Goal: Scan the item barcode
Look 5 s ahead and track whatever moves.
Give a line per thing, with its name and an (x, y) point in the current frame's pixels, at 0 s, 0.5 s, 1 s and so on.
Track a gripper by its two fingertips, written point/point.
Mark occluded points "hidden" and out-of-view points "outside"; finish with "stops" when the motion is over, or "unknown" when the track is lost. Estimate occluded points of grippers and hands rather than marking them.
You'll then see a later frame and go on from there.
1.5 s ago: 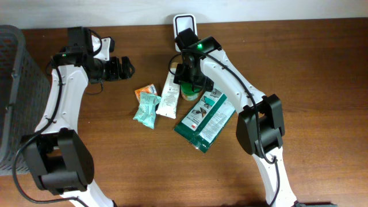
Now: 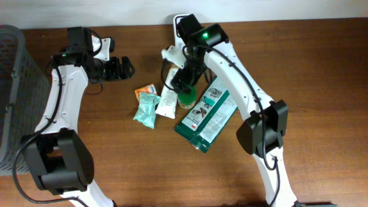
small jar with green lid: (186, 98) (186, 98) (186, 98) (186, 96) (185, 93) (184, 86) (183, 59) (183, 32) (184, 13) (185, 10) hidden
robot's right gripper: (177, 92)/(189, 72) (177, 91)/(198, 84) (174, 88)/(196, 82) (175, 99)/(196, 92) (179, 95)/(192, 91) (166, 83)/(178, 77) (206, 38)/(206, 38) (179, 33)/(189, 24) (182, 20)/(186, 7) (182, 20)/(183, 9) (182, 21)/(187, 9)

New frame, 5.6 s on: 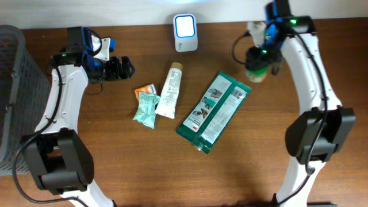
small jar with green lid: (257, 70) (302, 89) stops
robot's left gripper: (110, 74)/(134, 70) (110, 74)/(134, 70) (110, 74)/(134, 70) (110, 74)/(134, 70) (110, 74)/(134, 70) (110, 74)/(134, 70) (113, 71)/(136, 67) (169, 86)/(188, 89) (195, 106)/(195, 106) (199, 117)/(199, 117) (198, 116)/(198, 116)
robot's right gripper: (250, 66)/(262, 62) (296, 82)/(308, 83) (287, 57)/(311, 66) (212, 84)/(223, 86) (205, 78)/(209, 78) (218, 82)/(230, 83) (243, 121)/(257, 122) (219, 89)/(229, 91) (225, 94)/(231, 97) (226, 108)/(232, 111) (208, 107)/(211, 109)

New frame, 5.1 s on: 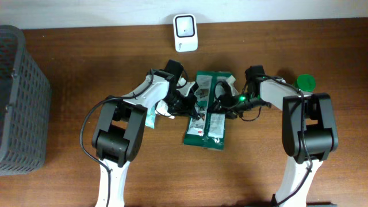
large green 3M package: (209, 110) (210, 114) (208, 98) (208, 102) (208, 106) (214, 105) (211, 99) (213, 100) (213, 100) (213, 101) (219, 82)
robot's left gripper: (198, 116)/(198, 116) (198, 116)/(198, 116) (206, 117)/(206, 117) (207, 116)/(207, 116) (204, 110)/(204, 110) (203, 113)/(203, 113) (202, 112)/(202, 112) (202, 112)/(202, 112) (202, 112)/(202, 112) (204, 112)/(204, 112) (172, 61)/(175, 60)
robot's right gripper: (208, 111)/(212, 114) (215, 131)/(221, 133) (211, 97)/(214, 98) (211, 105)/(216, 107) (215, 111)/(215, 111) (223, 110)/(223, 110) (215, 103)/(215, 103) (231, 105)/(239, 109) (215, 110)/(220, 111) (215, 111)/(215, 111) (228, 92)/(228, 92)

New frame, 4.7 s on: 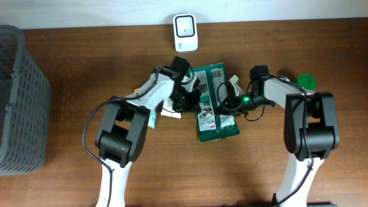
large green 3M package: (213, 102) (223, 69) (224, 45) (223, 23) (215, 31) (213, 27) (214, 21) (216, 19) (221, 7) (251, 65) (275, 112)
robot's left gripper: (203, 111)/(203, 111) (131, 64)/(151, 56) (114, 66)/(139, 56) stops
robot's right gripper: (216, 112)/(216, 112) (226, 87)/(226, 87) (211, 63)/(211, 63) (226, 22)/(226, 22) (223, 42)/(223, 42) (224, 25)/(224, 25) (225, 23)/(225, 23) (226, 20)/(226, 20) (245, 38)/(245, 38) (281, 109)/(281, 109) (295, 89)/(312, 96)

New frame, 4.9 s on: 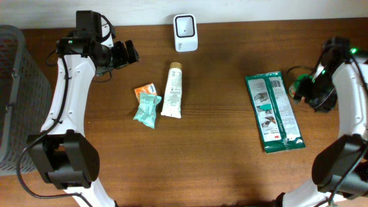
white tube with gold cap: (173, 91) (173, 91) (177, 96) (181, 101) (187, 101) (193, 99) (198, 97) (198, 98) (206, 80) (213, 56) (219, 32)
robot's left gripper: (113, 66)/(138, 56) (113, 66)/(138, 56) (113, 66)/(138, 56) (114, 64)/(138, 55) (159, 75)/(159, 75) (162, 82)/(162, 82) (152, 81)/(153, 80) (150, 82)/(155, 79) (136, 80)/(144, 76) (121, 85)/(143, 76) (121, 85)/(143, 76)
robot's right gripper: (295, 103)/(311, 110) (204, 70)/(216, 72) (173, 92)/(183, 94) (173, 101)/(174, 101) (186, 107)/(187, 107) (190, 105)/(190, 105) (201, 103)/(201, 103) (197, 105)/(197, 105) (207, 80)/(207, 80) (216, 81)/(216, 81) (216, 40)/(216, 40)

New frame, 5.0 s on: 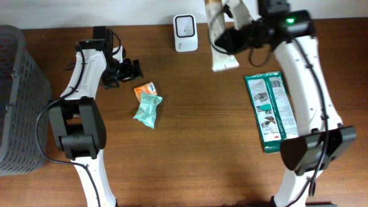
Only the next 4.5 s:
white tube with gold cap: (219, 32) (204, 16) (200, 22) (195, 22) (286, 92) (289, 112) stops
small teal pouch: (147, 110) (147, 110) (147, 110) (147, 110) (147, 110) (147, 110) (147, 110) (155, 111) (167, 112) (178, 111)
robot's right gripper: (216, 40)/(216, 40) (211, 21)/(211, 20) (206, 28)/(206, 28) (209, 32)/(210, 32) (282, 97)/(282, 97) (268, 108)/(284, 111) (164, 87)/(176, 87) (137, 115)/(148, 114) (185, 99)/(194, 95) (174, 104)/(174, 104)

